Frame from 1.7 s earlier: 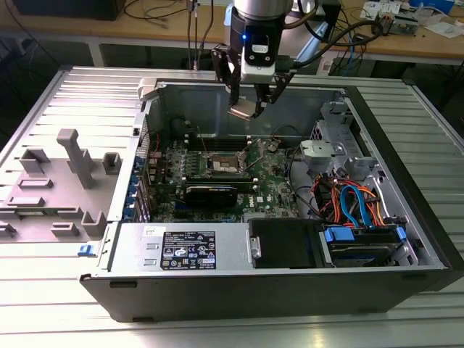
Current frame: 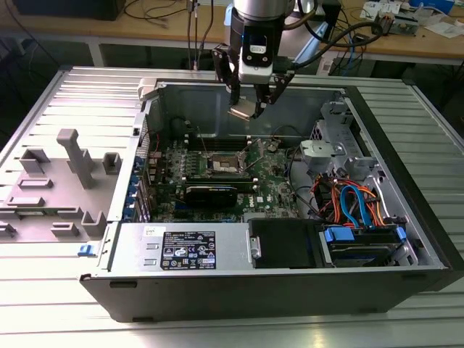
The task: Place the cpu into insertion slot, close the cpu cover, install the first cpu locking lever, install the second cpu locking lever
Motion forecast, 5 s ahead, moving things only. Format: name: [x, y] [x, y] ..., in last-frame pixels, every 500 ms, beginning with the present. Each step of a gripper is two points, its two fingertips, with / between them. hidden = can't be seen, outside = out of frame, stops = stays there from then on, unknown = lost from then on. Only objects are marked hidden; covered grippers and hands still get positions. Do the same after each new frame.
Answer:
gripper: [256, 114]/[236, 105] [256, 115]/[236, 105] [256, 116]/[237, 105] [256, 118]/[238, 106] [254, 119]/[236, 107] [253, 120]/[237, 107] stops

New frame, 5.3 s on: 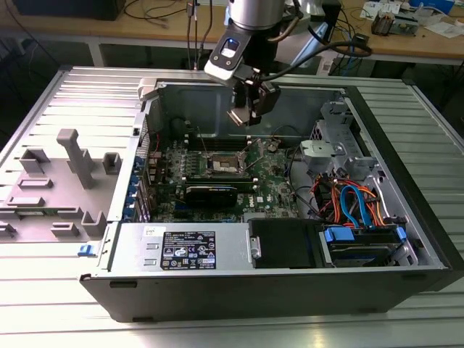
silver cpu chip: [241, 115] [239, 115] [236, 116] [234, 117] [233, 118] [232, 121] [232, 125] [232, 127] [232, 127] [232, 127] [231, 132]
gripper: [252, 123]/[240, 109] [250, 124]/[239, 109] [249, 125]/[239, 110] [243, 126]/[233, 111] [241, 128]/[233, 113] [239, 131]/[233, 115] [238, 135]/[233, 119] stops

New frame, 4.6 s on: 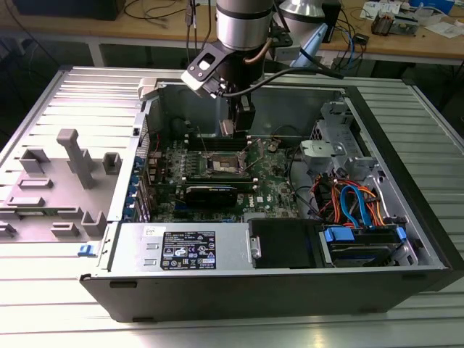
silver cpu chip: [232, 127] [231, 133] [230, 139] [230, 143] [229, 145] [229, 147] [228, 150] [227, 152] [226, 156] [225, 160] [225, 163]
gripper: [238, 137]/[234, 121] [237, 140]/[233, 125] [234, 153]/[232, 137] [234, 153]/[232, 137] [234, 153]/[232, 137] [234, 153]/[232, 137] [233, 157]/[231, 142] [231, 162]/[230, 146] [229, 165]/[228, 150] [228, 169]/[227, 153] [227, 171]/[226, 156]

